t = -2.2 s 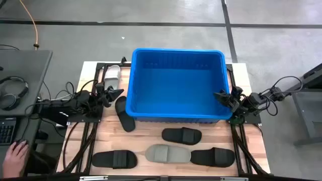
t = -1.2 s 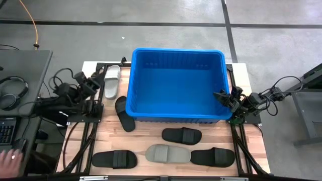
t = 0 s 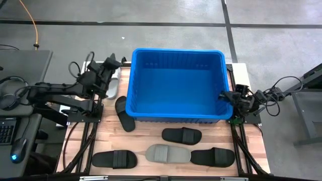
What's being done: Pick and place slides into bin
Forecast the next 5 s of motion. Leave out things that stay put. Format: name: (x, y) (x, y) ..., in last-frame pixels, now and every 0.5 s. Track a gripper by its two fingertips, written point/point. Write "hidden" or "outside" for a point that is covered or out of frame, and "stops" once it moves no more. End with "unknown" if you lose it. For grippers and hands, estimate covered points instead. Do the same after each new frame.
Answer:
robot's left gripper: (114, 54)/(114, 54) (115, 69)/(115, 69) (114, 75)/(114, 74) (117, 81)/(116, 77) (119, 82)/(118, 77) (114, 81)/(114, 76) (110, 80)/(110, 75) (113, 79)/(113, 74) (111, 78)/(112, 73) (115, 77)/(115, 72) (115, 73)/(115, 73)

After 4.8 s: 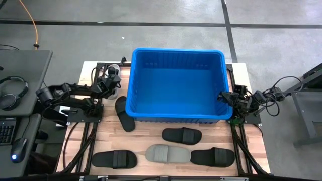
light gray slide sandal: (113, 82) (115, 74) (114, 62) (117, 53) (126, 49) (148, 64) (158, 70) (162, 79) (165, 83) (170, 88) (171, 89)
robot's left gripper: (115, 75)/(115, 73) (117, 66)/(117, 65) (117, 57)/(117, 57) (112, 48)/(112, 48) (127, 49)/(127, 49) (149, 66)/(149, 66) (159, 70)/(159, 70) (159, 86)/(159, 86) (167, 83)/(167, 83) (174, 90)/(174, 90) (173, 90)/(173, 90)
robot's right gripper: (222, 93)/(222, 93) (222, 93)/(222, 93) (221, 94)/(221, 94) (220, 94)/(220, 94) (230, 90)/(230, 89) (236, 89)/(236, 89) (237, 86)/(237, 86) (233, 78)/(226, 78) (215, 84)/(211, 85) (207, 89)/(203, 90) (196, 92)/(193, 93)

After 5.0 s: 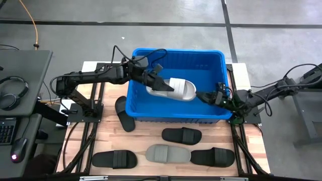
light gray slide sandal: (171, 89) (170, 90) (170, 91) (176, 87) (187, 72) (191, 60) (187, 55) (176, 51) (161, 47) (160, 52) (160, 55)
robot's left gripper: (173, 90)/(173, 90) (173, 92)/(173, 92) (172, 94)/(172, 94) (172, 86)/(172, 86) (168, 78)/(169, 78) (169, 70)/(171, 70) (173, 73)/(173, 72) stops
robot's right gripper: (195, 92)/(192, 92) (188, 95)/(187, 97) (188, 94)/(188, 95) (193, 90)/(193, 90) (204, 80)/(204, 80) (211, 69)/(211, 69) (205, 65)/(205, 65) (193, 68)/(193, 68) (177, 63)/(177, 63) (176, 67)/(176, 67) (176, 70)/(176, 70)

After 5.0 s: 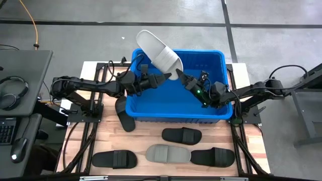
light gray slide sandal: (160, 55) (161, 60) (156, 68) (155, 75) (160, 82) (159, 84) (157, 86) (157, 88) (154, 88) (145, 91) (143, 92)
blue plastic bin: (179, 85) (179, 85) (179, 85) (179, 85) (179, 85) (178, 85) (177, 85) (176, 85) (173, 86) (168, 86) (167, 86)
black slide sandal: (125, 114) (125, 114) (125, 114) (125, 114) (125, 114) (125, 114) (124, 114) (124, 114) (122, 114) (118, 114) (117, 114)
robot's left gripper: (171, 73)/(171, 73) (168, 81)/(168, 81) (159, 93)/(160, 93) (158, 87)/(159, 87) (163, 96)/(164, 96) (156, 94)/(157, 94) (154, 98)/(156, 98) (152, 98)/(157, 97) (149, 95)/(154, 93) (144, 92)/(149, 91) (155, 77)/(160, 78)
robot's right gripper: (176, 70)/(176, 70) (184, 74)/(185, 74) (206, 73)/(207, 71) (208, 84)/(208, 80) (212, 83)/(212, 79) (212, 83)/(212, 79) (212, 82)/(212, 79) (212, 84)/(212, 80) (211, 85)/(211, 80) (211, 86)/(211, 82) (208, 90)/(209, 85)

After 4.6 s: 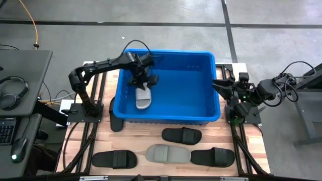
robot's left gripper: (146, 88)/(152, 88) (156, 75)/(161, 77) (166, 82)/(172, 84) (170, 100)/(176, 104) (164, 121)/(168, 129) (156, 124)/(159, 133) (149, 121)/(153, 128) (124, 108)/(125, 113) (120, 105)/(121, 109) (121, 108)/(121, 112) (122, 113)/(122, 119)
robot's right gripper: (211, 86)/(211, 81) (207, 90)/(209, 86) (207, 102)/(207, 98) (210, 111)/(209, 108) (210, 135)/(208, 132) (208, 152)/(207, 150) (201, 164)/(202, 163) (198, 166)/(198, 164) (198, 166)/(200, 164) (187, 159)/(189, 159) (174, 158)/(176, 159)

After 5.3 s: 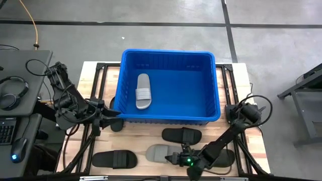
light gray slide sandal: (168, 154) (168, 154) (168, 154) (168, 154) (168, 154) (166, 155) (165, 157) (164, 156) (166, 148) (165, 135) (155, 128)
robot's left gripper: (120, 113)/(120, 119) (120, 114)/(119, 120) (120, 114)/(119, 120) (120, 114)/(119, 120) (120, 114)/(119, 120) (120, 114)/(119, 120) (120, 114)/(119, 120) (120, 115)/(119, 120) (119, 119)/(117, 124) (118, 120)/(116, 123) (118, 122)/(115, 124)
robot's right gripper: (165, 158)/(168, 159) (164, 156)/(168, 156) (162, 156)/(165, 156) (166, 156)/(169, 157) (161, 149)/(165, 150) (161, 158)/(164, 159) (158, 161)/(158, 161) (156, 160)/(156, 160) (158, 153)/(158, 153) (158, 140)/(158, 140) (147, 134)/(147, 134)

